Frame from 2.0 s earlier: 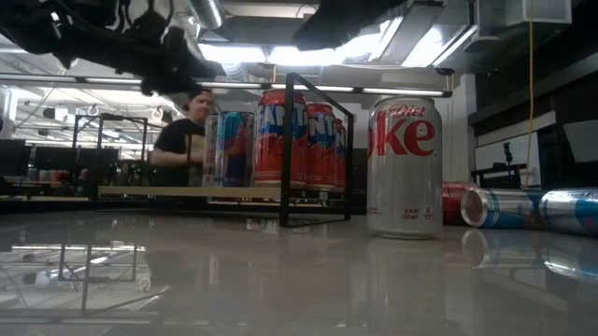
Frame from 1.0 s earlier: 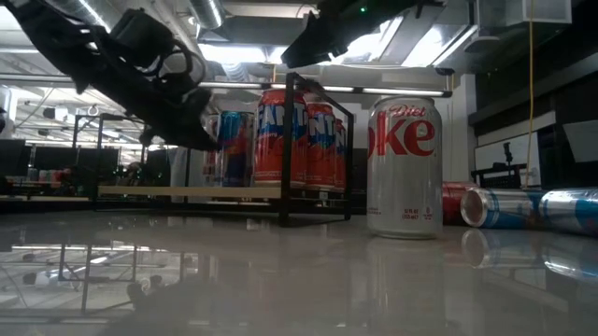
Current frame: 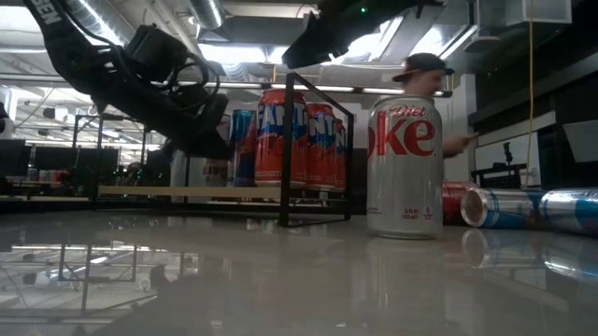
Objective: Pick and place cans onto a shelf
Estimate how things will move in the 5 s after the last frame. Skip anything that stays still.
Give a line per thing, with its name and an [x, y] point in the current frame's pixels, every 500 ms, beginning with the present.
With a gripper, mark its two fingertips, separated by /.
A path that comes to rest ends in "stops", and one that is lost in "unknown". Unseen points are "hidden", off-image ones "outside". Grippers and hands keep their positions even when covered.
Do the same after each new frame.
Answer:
robot's left gripper: [233, 157]/[233, 157] [227, 168]/[227, 168] [234, 160]/[234, 160] [233, 143]/[233, 143] [232, 104]/[232, 104] [239, 79]/[240, 78] [240, 78]/[242, 58] [240, 82]/[243, 53] [243, 74]/[248, 44] [134, 4]/outside outside
robot's right gripper: [281, 61]/[288, 67] [282, 62]/[289, 68] [282, 62]/[289, 68] [285, 65]/[291, 71] [321, 70]/[319, 76] [346, 67]/[341, 76] stops

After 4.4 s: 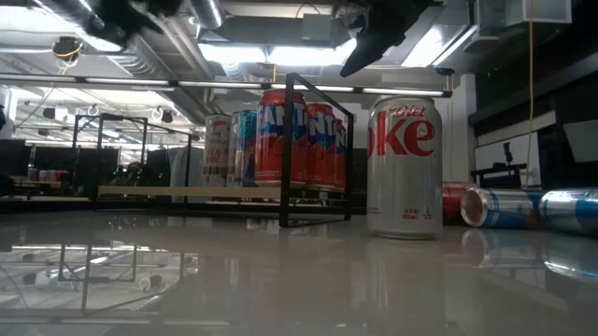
robot's left gripper: [163, 33]/outside outside outside outside outside outside outside outside outside outside outside

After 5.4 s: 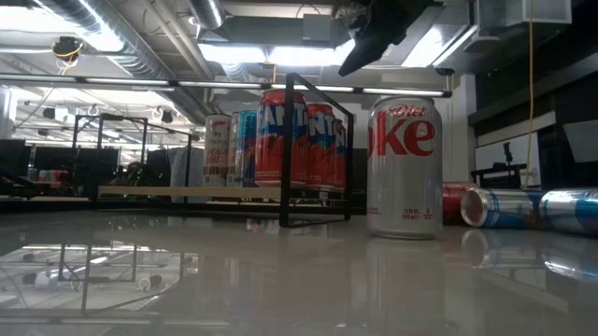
red Fanta can: hidden hidden hidden hidden [72, 80] [107, 136] [123, 162] stops
robot's left gripper: outside outside outside outside [75, 90]/[111, 74] [103, 143]/[132, 138] [107, 148]/[146, 145] [113, 141]/[152, 135] [122, 114]/[156, 99] [154, 103]/[132, 83] [148, 101]/[113, 77]

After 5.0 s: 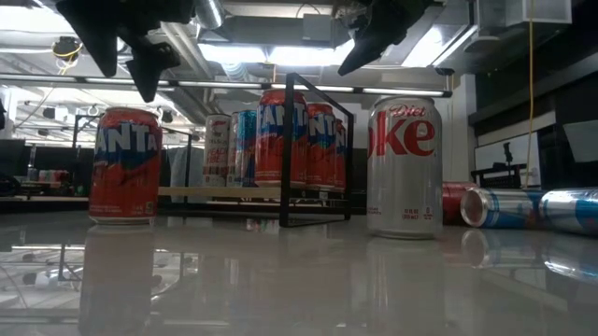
red Fanta can: [126, 165] [126, 165] [126, 165] [125, 165] [124, 165] [125, 165] [148, 152] [202, 121] [214, 134] [222, 142] [224, 143]
robot's left gripper: [148, 101]/[113, 77] [151, 116]/[116, 96] [148, 125]/[108, 110] [152, 138]/[109, 124] [149, 144]/[110, 131] [146, 143]/[116, 132] [169, 123]/[146, 109] [206, 104]/[197, 91] [219, 119]/[214, 109] [226, 128]/[220, 118] [231, 128]/[225, 118]

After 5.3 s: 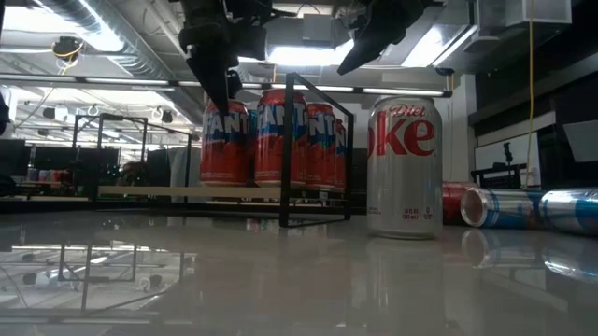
red Fanta can: [224, 143] [224, 143] [224, 143] [224, 143] [227, 142] [230, 140] [236, 139] stops
robot's left gripper: [232, 124]/[225, 113] [230, 103]/[225, 90] [228, 104]/[231, 89] [229, 112]/[232, 101] [221, 126]/[225, 118] [231, 123]/[227, 117] [241, 121]/[234, 113] [244, 120]/[237, 112] [247, 119]/[243, 111] [243, 98]/[239, 88] [201, 112]/[207, 102]

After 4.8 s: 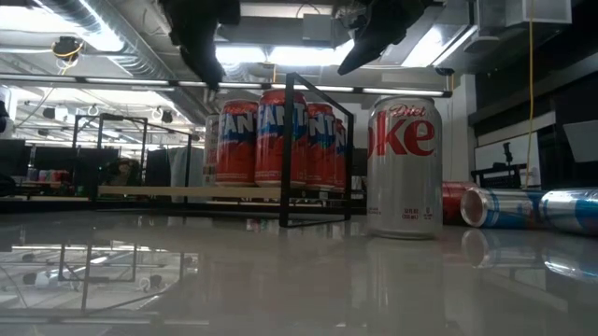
robot's left gripper: [218, 92]/[220, 82] [202, 142]/[210, 135] [212, 140]/[223, 136] [208, 137]/[220, 137] [221, 129]/[236, 127] [218, 122]/[232, 120] [193, 99]/[202, 92] [185, 77]/[195, 64] [181, 71]/[183, 40] [183, 72]/[189, 47] [183, 73]/[189, 48]
robot's right gripper: [347, 62]/[339, 73] [347, 62]/[339, 74] [347, 62]/[339, 74] [347, 62]/[339, 74] [347, 62]/[339, 74] [348, 63]/[339, 74] [375, 69]/[363, 82] [417, 80]/[404, 95] [422, 82]/[409, 97] [403, 75]/[402, 94] [465, 115]/[460, 129]

